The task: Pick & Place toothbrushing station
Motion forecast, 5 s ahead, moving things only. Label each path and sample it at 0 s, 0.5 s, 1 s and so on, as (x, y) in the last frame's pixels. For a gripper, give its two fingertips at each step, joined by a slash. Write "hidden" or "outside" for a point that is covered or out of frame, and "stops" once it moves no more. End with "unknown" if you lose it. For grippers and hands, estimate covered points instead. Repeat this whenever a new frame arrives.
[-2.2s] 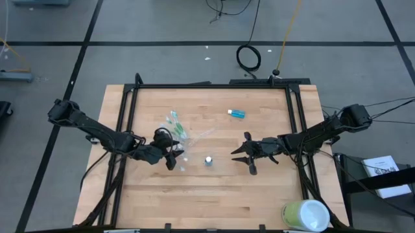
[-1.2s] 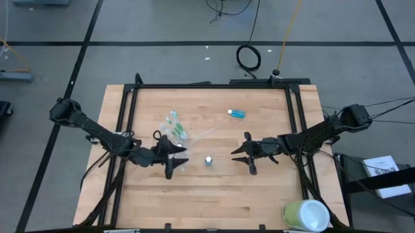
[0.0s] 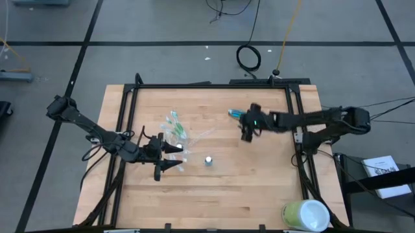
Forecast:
small blue mouthwash bottle: (237, 113) (237, 113) (237, 113) (236, 115) (230, 117) (218, 126) (218, 126) (218, 126) (218, 127) (218, 127) (215, 128)
robot's left gripper: (183, 151)/(183, 161) (183, 150)/(183, 160) (183, 148)/(184, 158) (184, 147)/(184, 157) (185, 144)/(186, 153) (198, 136)/(200, 142) (204, 126)/(208, 132) (209, 123)/(213, 128) (209, 123)/(213, 128) (211, 126)/(212, 127) (210, 128)/(210, 128)
robot's right gripper: (237, 126)/(240, 118) (237, 119)/(239, 111) (238, 119)/(240, 112) (237, 120)/(239, 115) (230, 121)/(231, 115) (218, 129)/(219, 122) (218, 129)/(219, 122) (217, 130)/(219, 123) stops

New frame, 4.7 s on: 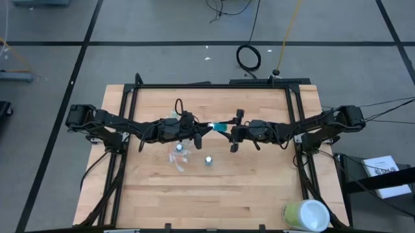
small blue mouthwash bottle: (219, 127) (208, 130) (184, 134) (173, 139) (173, 142) (173, 145) stops
robot's left gripper: (212, 127)/(212, 128) (205, 127)/(205, 127) (179, 131)/(179, 131) (173, 135)/(173, 135) (174, 138)/(174, 138) (175, 141)/(175, 141) (176, 144)/(176, 144) (174, 145)/(176, 147) (173, 144)/(177, 150) (179, 144)/(183, 150) (179, 138)/(182, 144)
robot's right gripper: (218, 131)/(219, 124) (217, 137)/(220, 126) (220, 142)/(222, 129) (224, 141)/(226, 128) (224, 141)/(226, 128) (224, 141)/(226, 129) (224, 141)/(226, 129) (224, 141)/(226, 129) (225, 147)/(226, 134) (225, 161)/(225, 148) (218, 168)/(217, 156)

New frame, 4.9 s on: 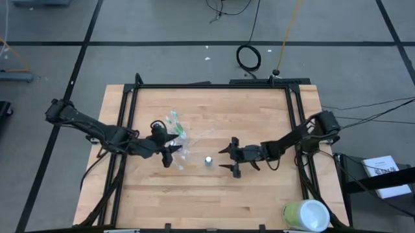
small blue mouthwash bottle: (208, 161) (208, 161) (208, 161) (208, 162) (207, 161) (205, 159) (201, 163) (199, 166) (198, 166) stops
robot's left gripper: (179, 139)/(182, 146) (181, 136)/(184, 143) (182, 135)/(184, 142) (182, 135)/(184, 142) (189, 146)/(190, 154) (199, 152)/(200, 160) stops
robot's right gripper: (219, 165)/(219, 153) (211, 169)/(211, 158) (209, 167)/(209, 159) (209, 165)/(209, 161) (207, 164)/(207, 160) (208, 160)/(208, 157) (209, 159)/(209, 158) (204, 173)/(203, 163) (204, 166)/(204, 155) (202, 166)/(201, 157) (198, 171)/(196, 160)

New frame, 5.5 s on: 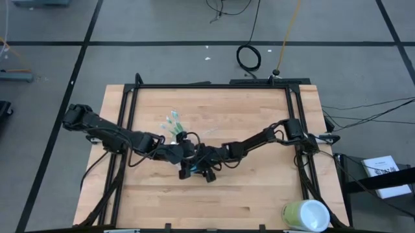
small blue mouthwash bottle: (195, 167) (199, 165) (203, 163) (213, 156) (219, 156) (220, 156) (220, 158) (220, 159) (219, 158) (223, 156) (224, 157)
robot's left gripper: (199, 152)/(200, 160) (199, 152)/(200, 160) (199, 152)/(200, 160) (199, 152)/(200, 160) (211, 150)/(209, 157) (214, 155)/(212, 162) (214, 156)/(213, 160) (213, 161)/(213, 161) (211, 161)/(211, 161) (209, 158)/(209, 158) (210, 152)/(211, 156)
robot's right gripper: (197, 172)/(194, 162) (201, 173)/(199, 166) (206, 169)/(204, 162) (220, 156)/(219, 149) (221, 160)/(219, 153) (221, 160)/(220, 153) (222, 162)/(220, 155) (222, 163)/(220, 155) (221, 162)/(219, 154) (225, 161)/(223, 154) (225, 161)/(223, 153)

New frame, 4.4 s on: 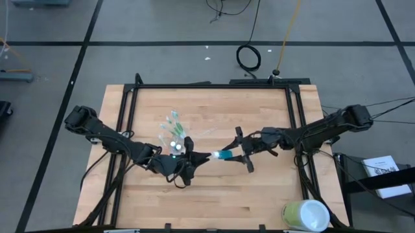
small blue mouthwash bottle: (223, 155) (224, 159) (221, 150) (221, 150) (221, 150) (221, 149) (221, 148) (213, 145) (195, 137) (179, 136) (176, 139)
robot's left gripper: (209, 159)/(209, 159) (210, 155)/(210, 157) (214, 149)/(215, 160) (213, 144)/(215, 155) (215, 141)/(217, 152) (216, 144)/(217, 152) (217, 149)/(217, 149) (213, 148)/(213, 148) (195, 138)/(195, 138) (178, 132)/(178, 132) (183, 135)/(183, 135)
robot's right gripper: (224, 159)/(222, 151) (226, 164)/(223, 156) (222, 155)/(221, 146) (222, 154)/(221, 146) (222, 154)/(221, 146) (222, 155)/(221, 146) (222, 154)/(221, 146) (226, 154)/(225, 145) (232, 153)/(230, 144) stops

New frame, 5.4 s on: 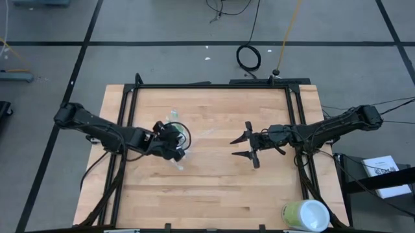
robot's left gripper: (181, 136)/(181, 136) (183, 139)/(183, 139) (182, 143)/(182, 143) (180, 144)/(180, 144) (181, 142)/(181, 142) (182, 139)/(182, 139) (185, 142)/(185, 142) (184, 141)/(188, 145) (182, 136)/(185, 144) (175, 169)/(168, 181) (170, 177)/(162, 190)

